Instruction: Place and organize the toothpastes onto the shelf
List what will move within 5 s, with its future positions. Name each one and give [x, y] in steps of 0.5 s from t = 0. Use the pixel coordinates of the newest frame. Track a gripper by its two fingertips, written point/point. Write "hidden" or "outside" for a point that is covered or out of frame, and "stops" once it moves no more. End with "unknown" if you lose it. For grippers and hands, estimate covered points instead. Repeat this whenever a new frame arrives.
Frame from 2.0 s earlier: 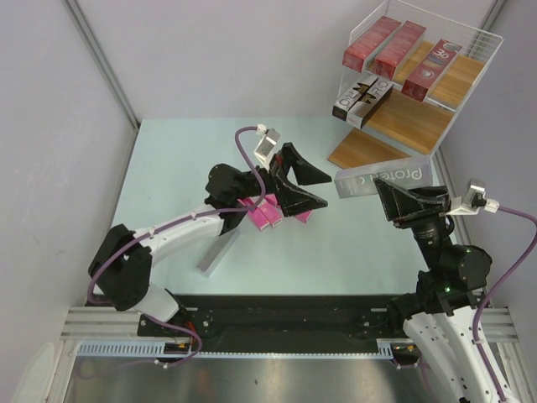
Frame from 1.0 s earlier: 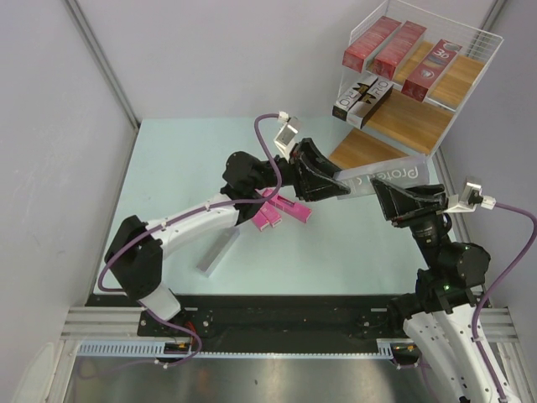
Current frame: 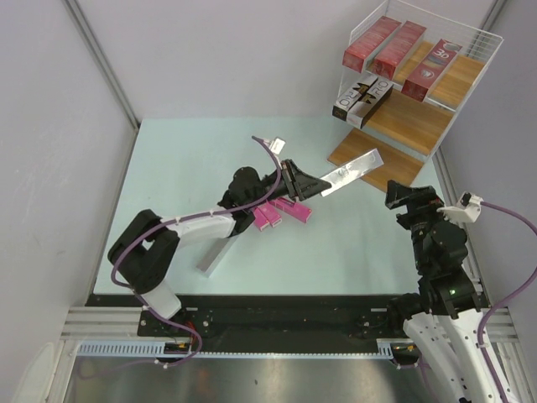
silver Protefix toothpaste box: [349, 174] [352, 172] [365, 155] [378, 138] [384, 128] [385, 119] [384, 114] stops
robot's left gripper: [327, 183]/[331, 184] [329, 187]/[333, 186] [347, 165]/[350, 164] [362, 149]/[366, 146] [368, 142]/[372, 137] [370, 132]/[374, 125] [370, 130]/[376, 121] [366, 138]/[378, 125] [361, 138]/[372, 130] [339, 150]/[355, 146] [287, 166]/[313, 171]
robot's right gripper: [391, 181]/[408, 198] [395, 187]/[414, 205] [398, 189]/[419, 208] [404, 193]/[427, 211] [406, 193]/[430, 211] [408, 195]/[433, 213] [409, 196]/[433, 214] [406, 197]/[431, 214] [401, 198]/[427, 215] [395, 198]/[420, 214] [383, 195]/[408, 210]

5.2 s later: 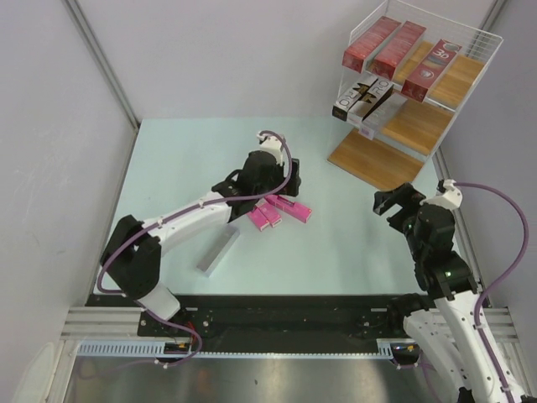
silver Protefix toothpaste box: [218, 251] [218, 251] [218, 251] [222, 250] [226, 247] [257, 227] [302, 211] [320, 223] [319, 223] [322, 216] [341, 198]
robot's left gripper: [271, 175]/[299, 180] [216, 220]/[245, 220] [209, 238]/[236, 236] [221, 245]/[233, 245] [223, 244]/[234, 244] [253, 222]/[262, 223] [306, 205]/[309, 209] [325, 218]/[326, 224] [326, 219]/[326, 225] [306, 193]/[321, 207] [270, 182]/[286, 190]
robot's right gripper: [377, 193]/[401, 208] [357, 197]/[380, 211] [356, 197]/[379, 210] [357, 196]/[380, 209] [354, 198]/[377, 209] [338, 199]/[359, 201] [321, 213]/[333, 202] [322, 214]/[328, 202] [323, 210]/[326, 204] [328, 203]/[331, 198] [351, 188]/[356, 182]

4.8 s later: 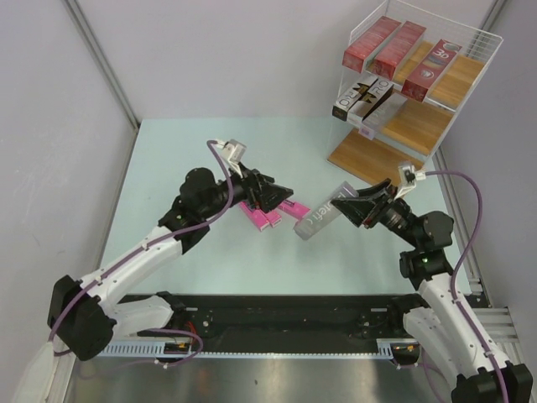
silver Protefix toothpaste box: [326, 211] [357, 186] [362, 181] [360, 182] [362, 187] [358, 189] [347, 189] [351, 185] [381, 158] [396, 142] [407, 129]
robot's left gripper: [275, 180]/[293, 191] [283, 183]/[290, 195] [308, 187]/[304, 201] [328, 182]/[322, 193] [330, 182]/[327, 189] [331, 186]/[330, 190] [320, 192]/[323, 192] [327, 190]/[331, 189] [359, 162]/[361, 161] [379, 152]/[383, 149] [385, 144]/[389, 139]
robot's right gripper: [334, 198]/[337, 193] [374, 178]/[378, 173] [381, 173]/[384, 169] [379, 173]/[381, 169] [381, 173]/[382, 168] [374, 166]/[384, 170] [399, 182]/[414, 196] [407, 184]/[425, 201] [398, 178]/[421, 192] [390, 170]/[417, 182] [390, 170]/[417, 180]

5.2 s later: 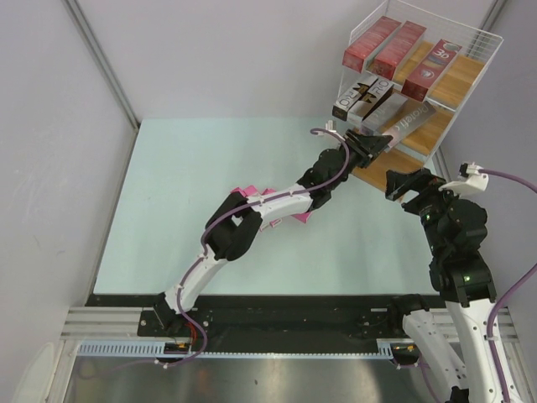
robot's left gripper: [386, 142]/[390, 136] [387, 140]/[393, 132] [380, 154]/[392, 146] [369, 158]/[383, 155] [330, 171]/[354, 174] [281, 193]/[310, 196] [229, 209]/[255, 205] [234, 212]/[259, 208] [238, 214]/[263, 211] stops
robot's right gripper: [390, 170]/[418, 181] [391, 171]/[420, 182] [391, 173]/[419, 184] [390, 175]/[418, 185] [378, 175]/[404, 185] [329, 197]/[355, 200] [317, 205]/[343, 204] [306, 213]/[330, 208] [291, 218]/[314, 210] [294, 213]/[308, 208] [296, 215]/[305, 211]

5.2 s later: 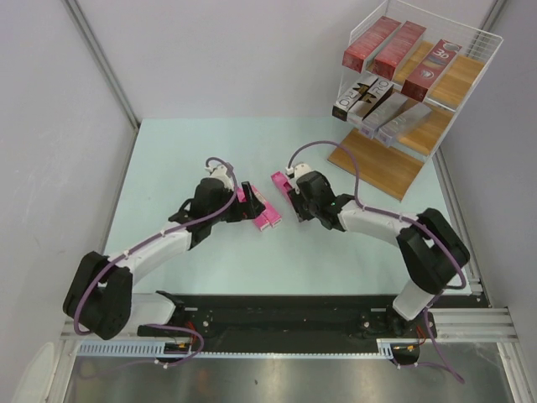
pink toothpaste box: [289, 196] [293, 182] [291, 190] [290, 190] [292, 183] [306, 170] [320, 157] [324, 155] [326, 155] [325, 159] [316, 169]
robot's left gripper: [240, 209]/[263, 206] [260, 195]/[276, 193] [272, 180]/[282, 179] [278, 179]/[283, 177] [279, 171]/[282, 170] [283, 154]/[282, 152] [303, 144]/[301, 143] [306, 141]/[304, 140] [311, 145]/[309, 143] [308, 148]/[309, 145] [277, 148]/[285, 146]
robot's right gripper: [298, 210]/[307, 205] [305, 202]/[315, 195] [303, 210]/[312, 203] [301, 212]/[310, 205] [302, 207]/[322, 195] [327, 184]/[355, 182] [343, 177]/[355, 178] [343, 174]/[347, 173] [345, 172]/[348, 171] [347, 170]/[350, 170] [338, 169]/[340, 169]

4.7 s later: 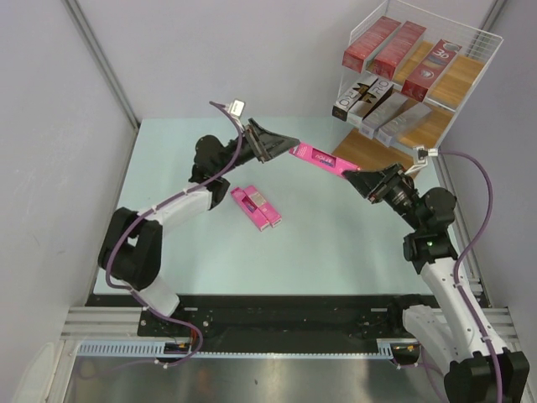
pink toothpaste box: [325, 160] [312, 173] [308, 182] [307, 188] [307, 192] [306, 190] [307, 184] [316, 191] [328, 190] [343, 175] [349, 163]
robot's left gripper: [294, 142]/[298, 140] [270, 159]/[280, 159] [274, 182]/[273, 187] [279, 195]/[277, 192] [289, 197]/[287, 197] [289, 197]/[288, 197] [288, 189]/[289, 189] [302, 200]/[305, 199] [309, 202]/[314, 199] [332, 186]/[336, 182] [339, 175]/[342, 169]
robot's right gripper: [345, 171]/[348, 171] [333, 174]/[335, 174] [330, 184]/[332, 183] [329, 187]/[331, 186] [325, 192]/[327, 191] [326, 192]/[331, 190] [349, 181]/[368, 182] [382, 177]/[408, 187] [386, 176]/[412, 187] [389, 180]/[417, 190] [389, 182]/[417, 191]

